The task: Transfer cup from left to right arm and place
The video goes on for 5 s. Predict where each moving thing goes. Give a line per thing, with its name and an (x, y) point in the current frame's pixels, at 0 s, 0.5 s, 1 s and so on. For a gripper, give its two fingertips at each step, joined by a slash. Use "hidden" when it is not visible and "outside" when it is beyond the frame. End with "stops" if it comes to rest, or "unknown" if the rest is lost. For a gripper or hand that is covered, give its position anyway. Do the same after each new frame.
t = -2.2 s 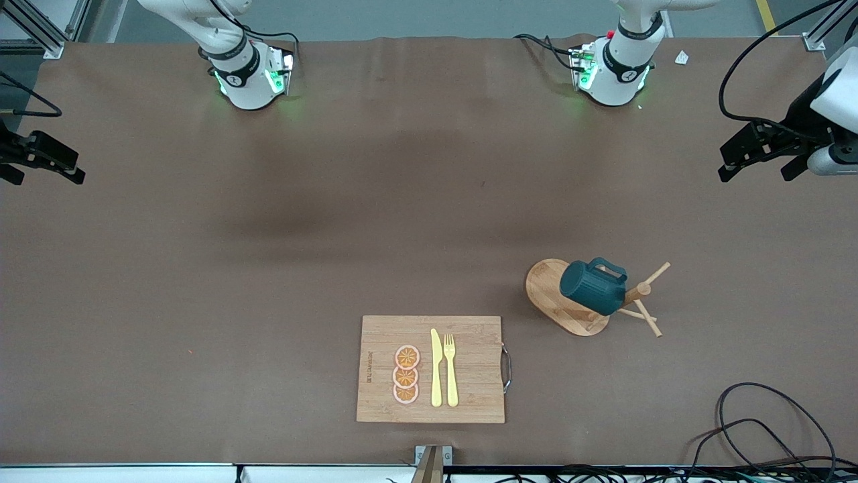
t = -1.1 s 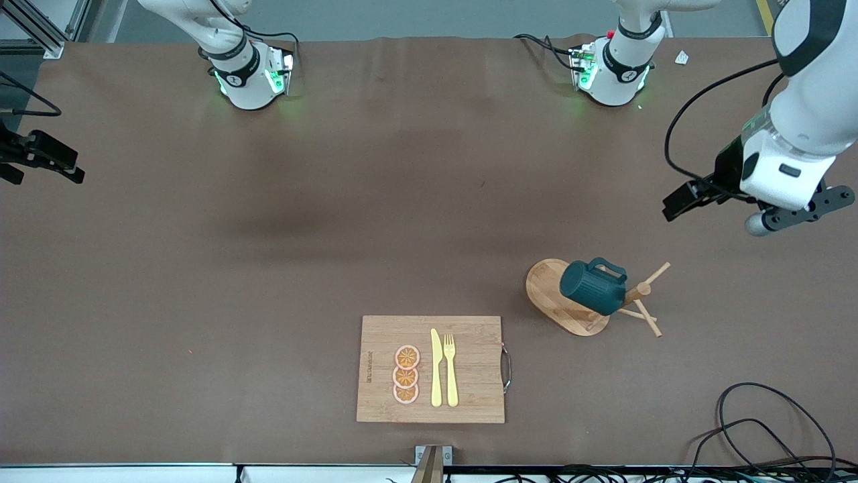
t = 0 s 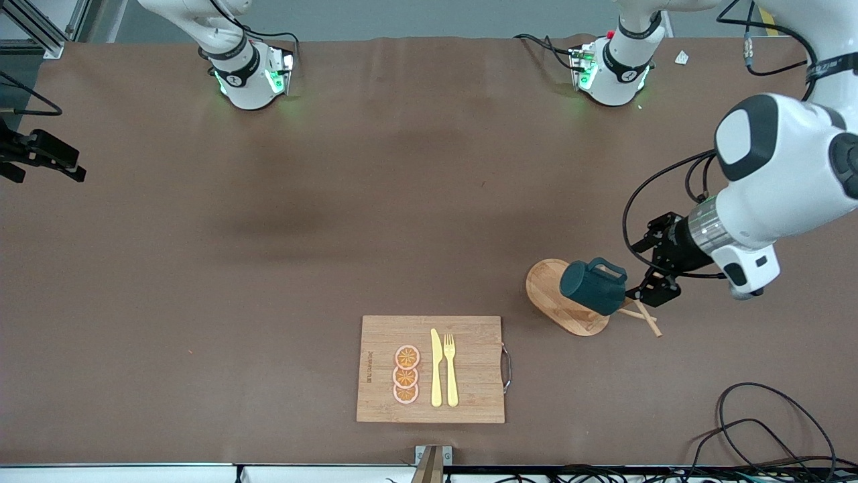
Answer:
dark teal mug: (593, 286) (593, 286) (592, 286) (590, 291) (590, 292) (585, 291) (560, 277) (519, 256) (456, 229) (419, 220) (381, 210)
robot's left gripper: (632, 295)/(636, 251) (611, 308)/(616, 266) (599, 315)/(603, 274) (592, 316)/(597, 276) (591, 315)/(595, 279) (591, 318)/(595, 281) (572, 306)/(578, 268) (519, 281)/(532, 246) (447, 245)/(472, 218) (388, 219)/(423, 205) (357, 208)/(393, 204)

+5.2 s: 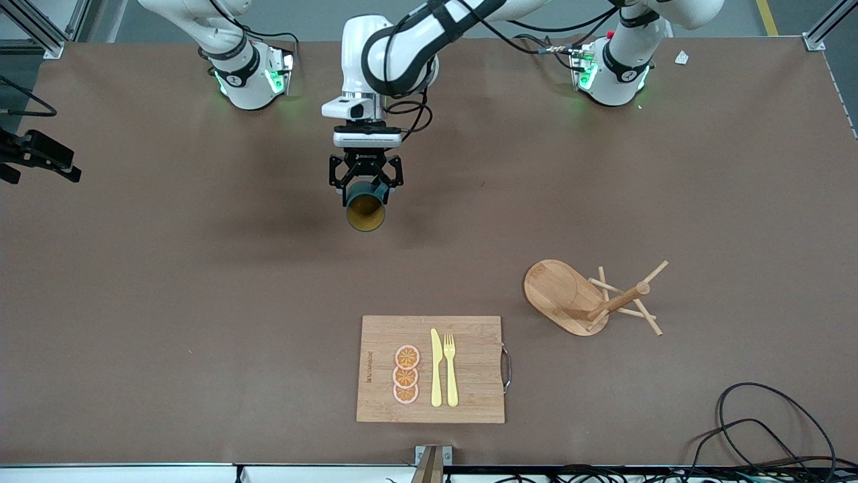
robot's left gripper: (347, 206)/(384, 206) (343, 211)/(378, 215) (361, 223)/(392, 226) (362, 221)/(392, 224) (362, 218)/(392, 221) (358, 214)/(392, 217) (341, 197)/(378, 199) (344, 186)/(387, 186) (391, 205)/(440, 206) (430, 224)/(479, 226) (457, 233)/(505, 234)
robot's right gripper: (20, 179)/(76, 177) (20, 179)/(77, 177) (20, 179)/(76, 177) (20, 179)/(77, 177) (20, 179)/(77, 177) (20, 179)/(77, 177) (20, 179)/(77, 177) (32, 179)/(87, 176) (138, 197)/(179, 196) (239, 183)/(277, 189) (311, 196)/(346, 201)

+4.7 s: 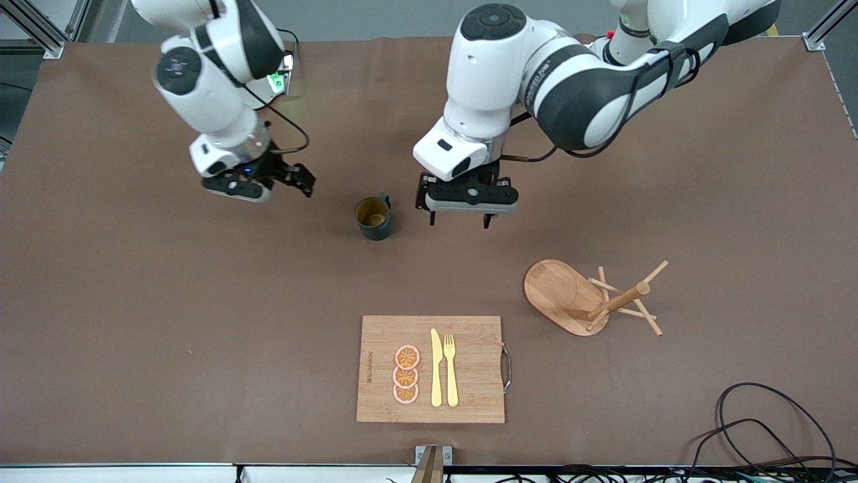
dark teal mug: (375, 217) (375, 217) (375, 217) (375, 217) (374, 218) (369, 223) (285, 233) (252, 231) (199, 220) (210, 215) (209, 218)
robot's left gripper: (433, 222)/(483, 225) (467, 235)/(516, 236) (532, 240)/(584, 245) (601, 220)/(657, 227) (661, 189)/(721, 196) (731, 176)/(793, 179) (745, 177)/(807, 179) (742, 186)/(803, 189) stops
robot's right gripper: (268, 186)/(304, 193) (325, 199)/(359, 204) (331, 202)/(362, 208) (345, 201)/(373, 207) (359, 208)/(367, 210) (352, 214)/(353, 214) (265, 230)/(266, 230) (231, 229)/(232, 229) (176, 221)/(177, 221) (187, 215)/(188, 215) (177, 217)/(197, 212)

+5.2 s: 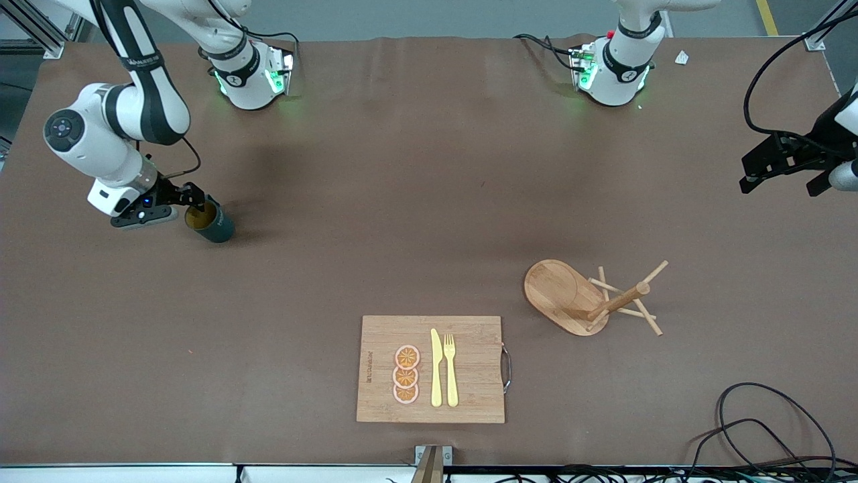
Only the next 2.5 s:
robot's right gripper: (170, 216)/(200, 209) (128, 209)/(167, 204) (68, 180)/(118, 178) (40, 144)/(94, 144) (45, 147)/(100, 147) (39, 144)/(95, 144)

